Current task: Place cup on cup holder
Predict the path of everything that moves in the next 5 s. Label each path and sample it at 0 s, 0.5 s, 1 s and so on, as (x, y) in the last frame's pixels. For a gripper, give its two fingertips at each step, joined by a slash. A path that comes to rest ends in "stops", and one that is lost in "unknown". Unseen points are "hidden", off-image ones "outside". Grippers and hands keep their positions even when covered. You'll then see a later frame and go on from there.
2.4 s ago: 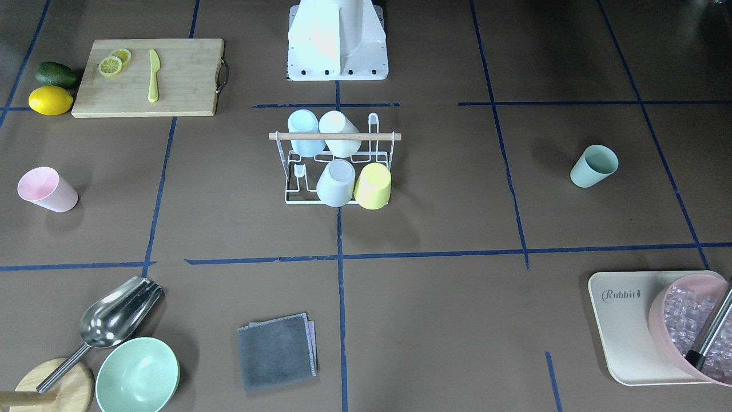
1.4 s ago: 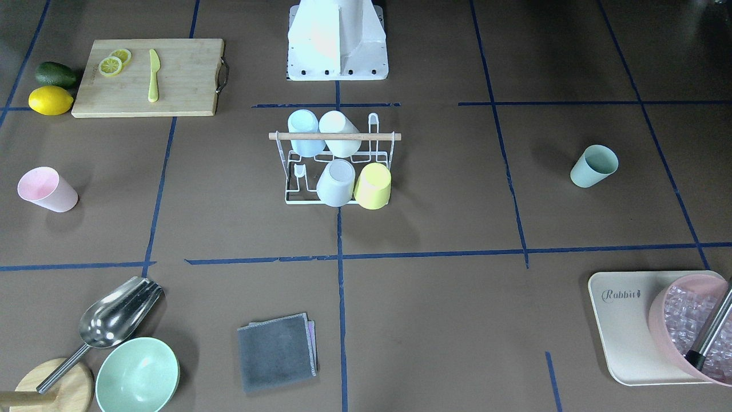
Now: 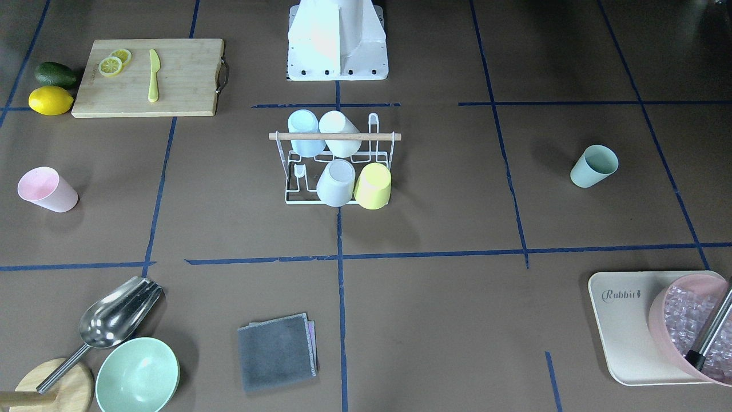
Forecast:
robot's left gripper: outside outside outside/(706, 147) (687, 176)/(639, 167) (639, 189)/(596, 179) (621, 191)/(581, 181) (612, 189)/(574, 180) (608, 184)/(570, 177) (610, 174)/(572, 169) (604, 170)/(566, 165) (603, 164)/(565, 159)
robot's right gripper: outside outside (6, 193)/outside (67, 198)/(16, 220) (88, 189)/(41, 213) (88, 184)/(47, 212) (78, 185)/(43, 216) (73, 181)/(37, 211) (74, 180)/(37, 209) (70, 183)/(32, 211) (65, 180)/(27, 207)

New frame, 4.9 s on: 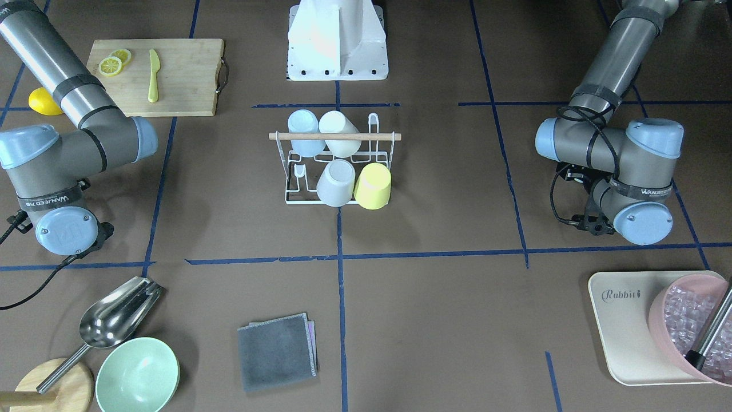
pink cup: hidden hidden (48, 190) (46, 189) (45, 189) hidden hidden hidden (165, 171) (241, 156) (266, 149)
mint green cup: hidden hidden hidden hidden (592, 166) (562, 182) (532, 196) (501, 166) (470, 135) (431, 92) (406, 69)
robot's left gripper: (603, 165)/(565, 160) (601, 159)/(564, 154) (596, 155)/(569, 151) (611, 155)/(582, 151) (602, 174)/(571, 163) (570, 203)/(542, 183) (539, 217)/(512, 189) (518, 201)/(490, 170) (474, 168)/(446, 138) (434, 116)/(406, 91) (406, 85)/(379, 62)
robot's right gripper: (66, 181)/(28, 207) (66, 177)/(29, 204) (68, 175)/(32, 203) (63, 175)/(30, 203) (57, 175)/(29, 200) (42, 180)/(13, 204) (75, 184)/(48, 211) (118, 167)/(92, 198) (182, 164)/(158, 199) (261, 152)/(241, 186) (291, 138)/(275, 171)

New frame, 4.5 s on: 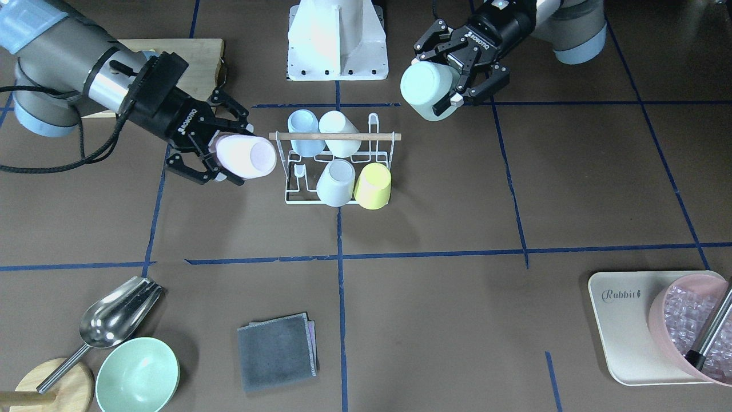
pink cup: (244, 156) (267, 149) (281, 151) (293, 154) (299, 156) (302, 156) (300, 166) (297, 178) stops
mint green cup: (430, 90) (406, 68) (392, 76) (380, 89) (375, 98) (374, 106) (372, 114) (371, 122) (373, 132) stops
robot's left gripper: (433, 115)/(405, 90) (406, 85)/(379, 62) (394, 89)/(369, 70) (378, 105)/(356, 88) (372, 114)/(352, 97) (373, 121)/(353, 104) (370, 122)/(352, 105) (375, 122)/(351, 100) (379, 117)/(352, 94) (392, 100)/(359, 78) (417, 108)/(378, 86)
robot's right gripper: (263, 151)/(243, 185) (291, 138)/(275, 171) (310, 139)/(294, 171) (315, 149)/(298, 180) (321, 150)/(304, 180) (322, 150)/(307, 179) (321, 152)/(305, 181) (319, 146)/(298, 186) (312, 149)/(287, 191) (236, 180)/(200, 223) (59, 199)/(15, 226)

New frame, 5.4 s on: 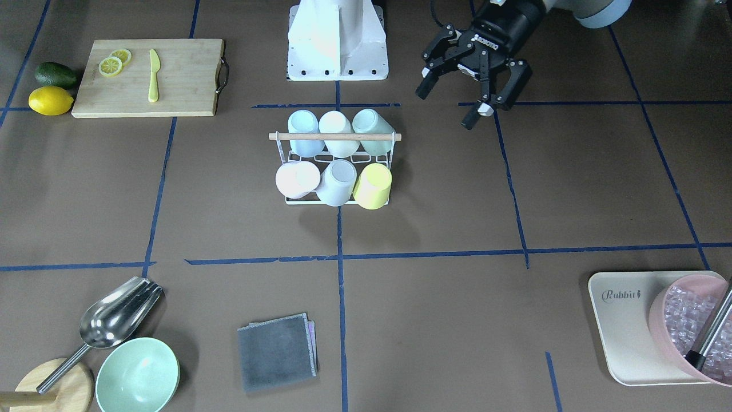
robot's left gripper: (463, 129)/(420, 101) (544, 155)/(497, 122) (651, 165)/(595, 145) (700, 146)/(648, 139) outside/(713, 139) outside outside outside outside outside outside

